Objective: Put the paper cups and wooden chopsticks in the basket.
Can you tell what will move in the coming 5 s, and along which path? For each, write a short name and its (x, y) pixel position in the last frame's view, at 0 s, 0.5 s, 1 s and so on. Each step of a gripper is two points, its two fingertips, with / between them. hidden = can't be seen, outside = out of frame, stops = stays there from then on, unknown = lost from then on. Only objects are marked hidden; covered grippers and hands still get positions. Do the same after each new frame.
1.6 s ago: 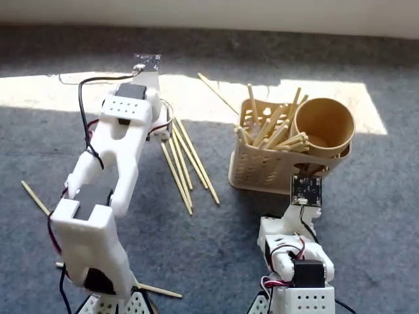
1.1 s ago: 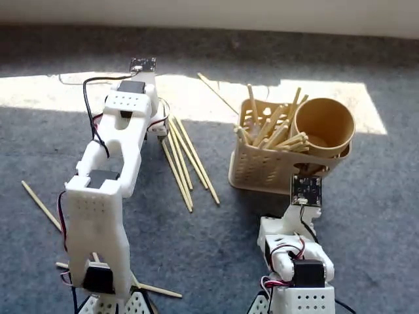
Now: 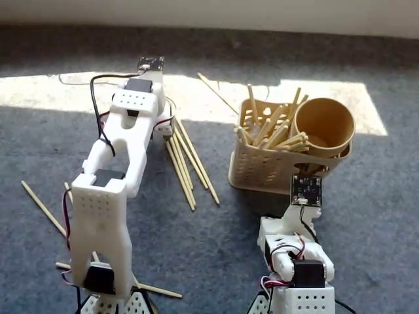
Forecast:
wooden chopstick: (175, 162) (164, 166) (152, 168) (146, 159) (151, 137) (170, 114) (200, 88) (230, 63) (251, 110) (258, 137) (258, 138)
left gripper: (158, 135)/(166, 133) (157, 136)/(164, 135) (152, 134)/(157, 134) (145, 125)/(150, 125) (147, 107)/(153, 107) (165, 82)/(172, 82) (193, 54)/(202, 53) (222, 25)/(232, 25) (242, 40)/(258, 43) (213, 58)/(226, 61) (124, 112)/(132, 113)

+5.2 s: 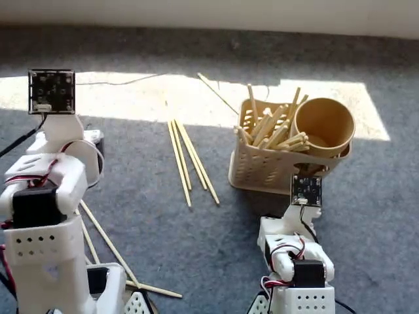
wooden chopstick: (59, 227) (59, 227) (59, 227) (59, 227) (61, 226) (63, 226) (71, 211) stops
wooden chopstick: (86, 234) (86, 234) (86, 234) (87, 234) (91, 234) (94, 234) (104, 222) (108, 227) stops
wooden chopstick: (107, 239) (107, 239) (107, 239) (107, 239) (107, 238) (108, 237) (114, 231) stops
wooden chopstick: (119, 281) (119, 281) (119, 281) (120, 280) (124, 277) (128, 273) (139, 258) stops
left gripper: (81, 145)/(89, 145) (64, 198)/(75, 201) (60, 231)/(74, 239) (44, 242)/(56, 249) (59, 243)/(72, 250) (75, 243)/(88, 252) (98, 215)/(112, 223) (102, 192)/(116, 197) (93, 192)/(107, 197) (79, 199)/(94, 201) (69, 211)/(84, 209)
right gripper: (278, 226)/(284, 226) (278, 226)/(284, 226) (278, 226)/(284, 226) (278, 226)/(284, 226) (278, 226)/(284, 226) (278, 226)/(284, 226) (278, 226)/(284, 226) (278, 226)/(284, 226) (276, 227)/(283, 226) (270, 227)/(276, 227) (264, 213)/(272, 213)

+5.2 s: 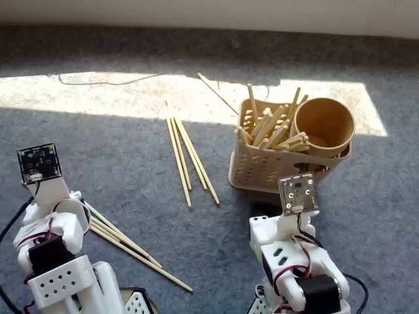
wooden chopstick: (108, 227) (108, 227) (108, 228) (108, 228) (108, 228) (111, 222) (122, 210) (130, 208) (132, 211) (132, 211) (139, 205)
wooden chopstick: (116, 229) (116, 229) (116, 229) (116, 229) (116, 229) (120, 223) (142, 207) (163, 201) (168, 203) stops
wooden chopstick: (139, 258) (139, 258) (139, 258) (139, 258) (139, 258) (153, 246) (172, 230) (183, 223) stops
left gripper: (64, 215)/(80, 212) (64, 215)/(80, 212) (48, 217)/(62, 209) stops
right gripper: (259, 205)/(267, 205) (202, 224)/(208, 219) (145, 254)/(152, 246) (145, 262)/(154, 249) (149, 266)/(158, 251) (158, 250)/(163, 240) (176, 235)/(181, 227) (189, 229)/(196, 221) (175, 225)/(184, 214) (166, 225)/(173, 215) (171, 225)/(176, 218)

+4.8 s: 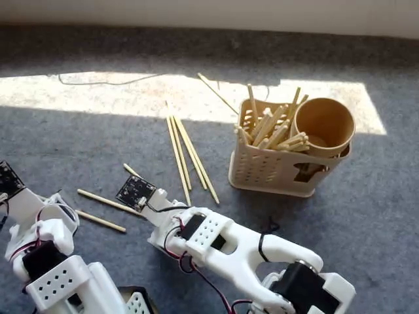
wooden chopstick: (132, 211) (150, 197) (188, 197) (198, 206) (198, 206) (195, 210) (191, 204) (187, 188) (194, 149) (277, 79) (271, 86)
right gripper: (167, 228)/(172, 220) (178, 219)/(182, 215) (214, 219)/(219, 213) (214, 220)/(224, 210) (190, 207)/(201, 196) (190, 213)/(198, 205) (187, 204)/(192, 200) (183, 187)/(188, 183) (192, 151)/(198, 147) (272, 80)/(282, 79) (268, 76)/(277, 75)

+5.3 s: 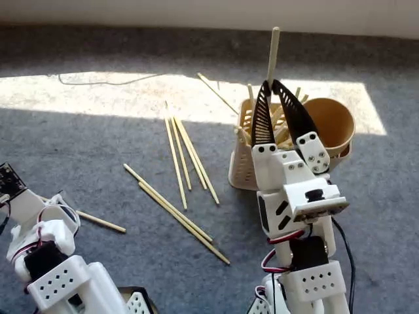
wooden chopstick: (269, 92) (263, 111) (264, 149) stops
right gripper: (266, 81)/(274, 80) (259, 101)/(267, 101) (270, 103)/(289, 97) (289, 84)/(308, 83) (218, 124)/(236, 116) (175, 167)/(191, 156) (159, 195)/(173, 184) (162, 215)/(175, 203) (160, 208)/(173, 195) (169, 212)/(178, 203) (176, 217)/(182, 211)

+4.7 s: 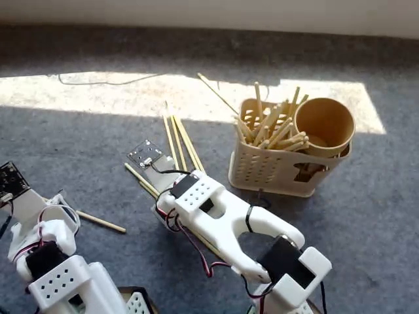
wooden chopstick: (264, 149) (264, 149) (264, 149) (264, 149) (264, 149) (264, 149) (264, 146) (263, 140) (263, 135) stops
wooden chopstick: (168, 203) (168, 203) (163, 194) (162, 184) (188, 157) (244, 119) (301, 90) (307, 83) (313, 77) (299, 80) (276, 100)
wooden chopstick: (184, 222) (185, 222) (181, 213) (180, 205) (200, 179) (244, 142) (285, 105) (291, 97) (297, 88) (288, 96) (271, 117)
right gripper: (175, 217)/(182, 209) (177, 217)/(181, 211) (170, 206)/(175, 201) (166, 193)/(173, 188) (188, 167)/(196, 163) (237, 124)/(247, 124) (288, 94)/(300, 100) (297, 83)/(308, 89) (306, 71)/(316, 78) (290, 82)/(299, 87) (268, 102)/(278, 102)

